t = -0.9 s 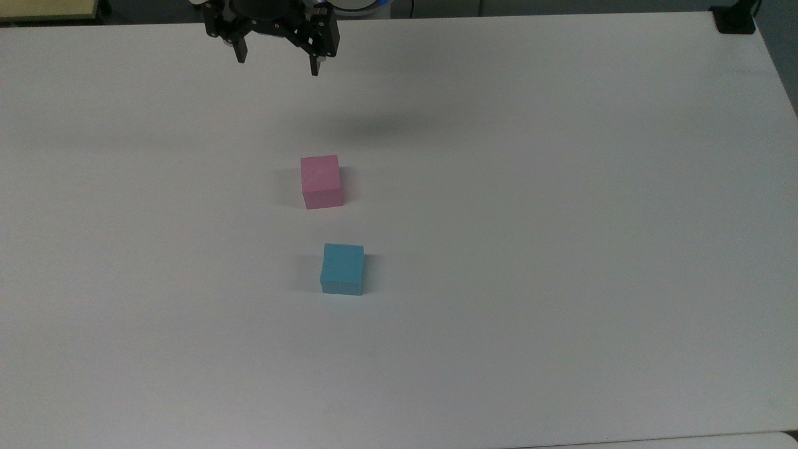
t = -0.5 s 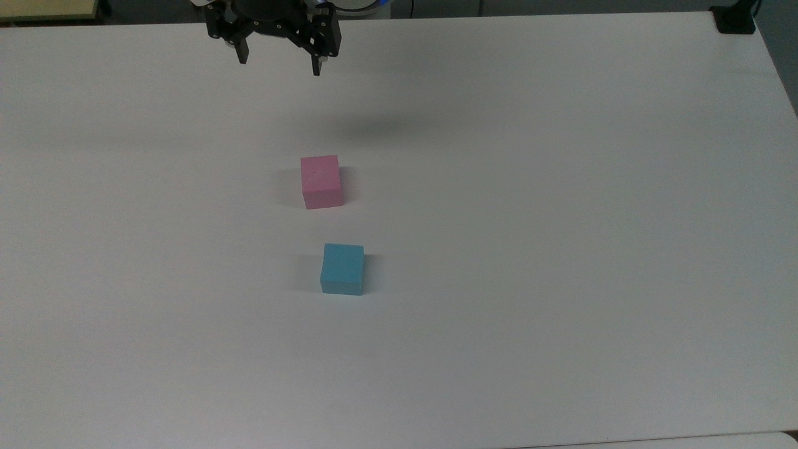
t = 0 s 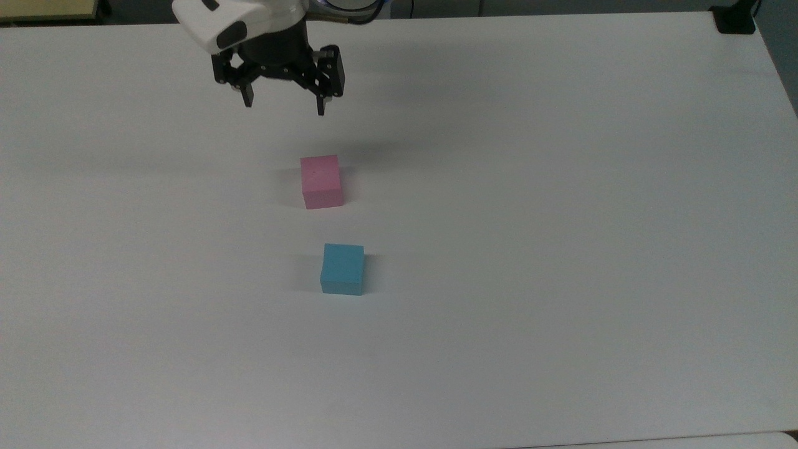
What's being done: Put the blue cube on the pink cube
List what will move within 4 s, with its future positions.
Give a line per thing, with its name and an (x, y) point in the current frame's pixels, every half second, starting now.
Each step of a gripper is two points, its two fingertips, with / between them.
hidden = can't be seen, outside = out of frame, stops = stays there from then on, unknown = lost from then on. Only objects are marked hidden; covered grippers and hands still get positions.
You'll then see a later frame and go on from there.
blue cube: (343, 269) (347, 270) (352, 273) (354, 274) (348, 268) (331, 186) (323, 153) (321, 156) (320, 162)
gripper: (252, 99)/(317, 107) (279, 237)/(339, 244) (321, 267)/(379, 274) (320, 269)/(376, 275) (327, 275)/(366, 279) (311, 191)/(352, 192) (302, 149)/(340, 149) (302, 158)/(339, 159) (292, 161)/(346, 164)

